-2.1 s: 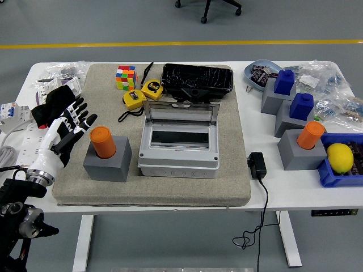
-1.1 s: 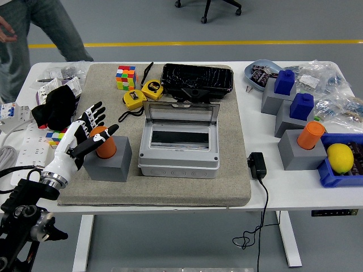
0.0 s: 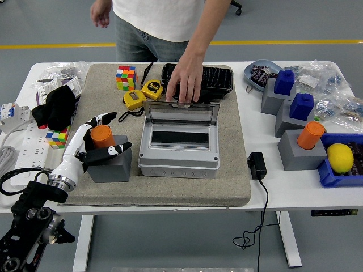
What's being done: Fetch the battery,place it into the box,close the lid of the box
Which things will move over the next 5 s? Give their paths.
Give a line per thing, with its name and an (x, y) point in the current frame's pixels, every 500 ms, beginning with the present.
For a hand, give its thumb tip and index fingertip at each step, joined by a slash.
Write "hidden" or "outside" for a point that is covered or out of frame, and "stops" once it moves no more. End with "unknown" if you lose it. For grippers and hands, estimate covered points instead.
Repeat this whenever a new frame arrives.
orange cylindrical battery: (104, 142) (104, 144) (104, 144) (102, 143) (100, 139) (108, 126) (158, 134) (181, 142) (182, 135) (182, 133) (184, 138)
white and black robot hand: (131, 144)/(116, 114) (132, 142)/(120, 134) (134, 140)/(119, 140) (132, 136)/(116, 137) (130, 131)/(112, 131) (136, 104)/(120, 108) (193, 131)/(174, 123) (220, 152)/(199, 121) (218, 142)/(199, 114) (216, 137)/(198, 114) (217, 142)/(209, 122)
human hand on the right: (173, 92)/(168, 101) (176, 98)/(172, 116) stops
human hand on the left: (108, 23)/(104, 27) (140, 16)/(138, 21) outside outside outside outside outside outside outside (95, 8)/(98, 14) (129, 31)/(128, 37)

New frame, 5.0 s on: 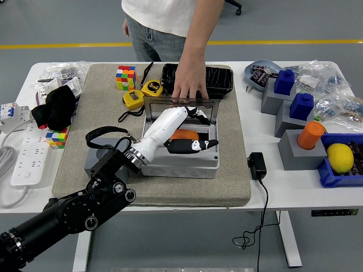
transparent hinged box lid: (181, 110) (181, 109) (181, 109) (181, 109) (181, 109) (181, 109) (181, 113) (181, 119) (181, 127) (180, 135) (180, 135)
white and black robot hand: (217, 142)/(209, 122) (221, 144)/(215, 121) (229, 133)/(218, 111) (222, 124)/(210, 88) (213, 123)/(201, 83) (206, 124)/(196, 90) (209, 133)/(196, 102) (214, 147)/(204, 116) (214, 151)/(204, 122) (212, 149)/(202, 121) (182, 86)/(172, 56)
human hand on the right: (177, 95)/(173, 115) (178, 95)/(174, 115) (178, 95)/(174, 115) (178, 95)/(174, 115) (178, 95)/(173, 115) (178, 95)/(173, 115) (177, 95)/(173, 114) (177, 95)/(173, 112) (176, 93)/(173, 109) (174, 92)/(173, 107) (104, 52)/(112, 53)

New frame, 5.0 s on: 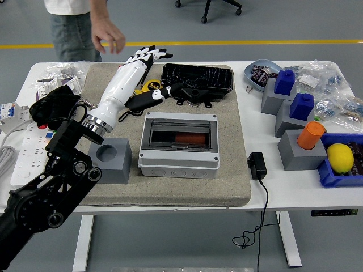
white and black robot hand: (182, 86)/(172, 56) (33, 45)/(47, 14) (1, 110)/(2, 71) (0, 123)/(2, 90) (0, 129)/(3, 92) (0, 117)/(3, 73) (0, 112)/(2, 68) (0, 115)/(2, 70) (0, 112)/(2, 67) stops

